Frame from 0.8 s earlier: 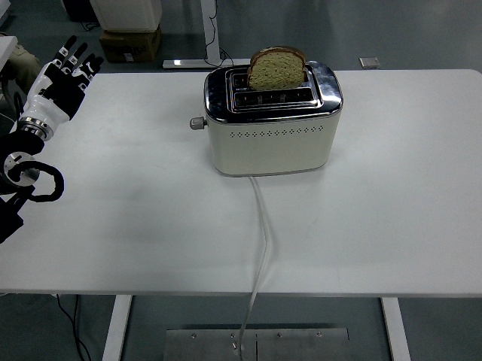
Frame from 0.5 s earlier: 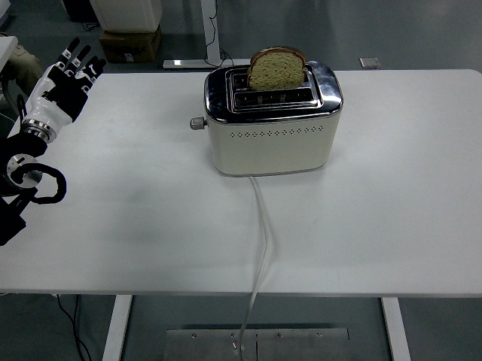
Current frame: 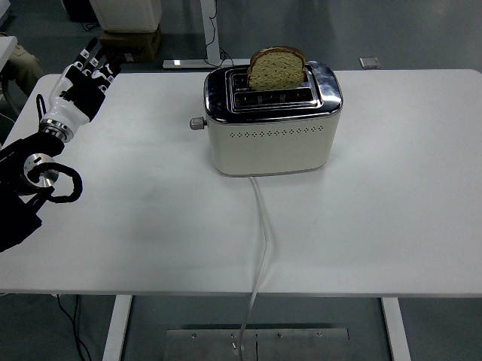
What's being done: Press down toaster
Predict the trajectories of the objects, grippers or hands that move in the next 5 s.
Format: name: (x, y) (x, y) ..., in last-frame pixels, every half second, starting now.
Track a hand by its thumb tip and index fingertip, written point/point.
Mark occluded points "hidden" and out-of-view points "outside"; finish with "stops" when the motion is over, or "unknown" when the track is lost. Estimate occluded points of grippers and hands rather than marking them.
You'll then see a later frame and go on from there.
black and white robot hand: (119, 68)/(123, 59) (122, 67)/(125, 57) (118, 36)/(119, 26) (117, 12)/(115, 1) (121, 43)/(124, 15) (114, 123)/(146, 61) (124, 155)/(158, 102) (146, 161)/(179, 112) (157, 164)/(192, 115) (163, 168)/(197, 119) (166, 172)/(199, 124)

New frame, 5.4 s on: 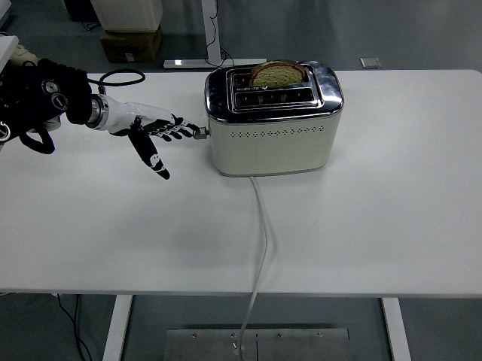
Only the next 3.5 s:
slice of bread: (278, 85) (277, 90) (278, 76) stops
gray toaster lever: (200, 133) (201, 138) (199, 126) stops
black and white robot hand: (168, 178)/(200, 130) (169, 184)/(200, 135) (163, 195)/(190, 148) (165, 136)/(185, 84) (168, 96)/(184, 39) outside (69, 28)/(68, 14) (60, 50)/(62, 35)

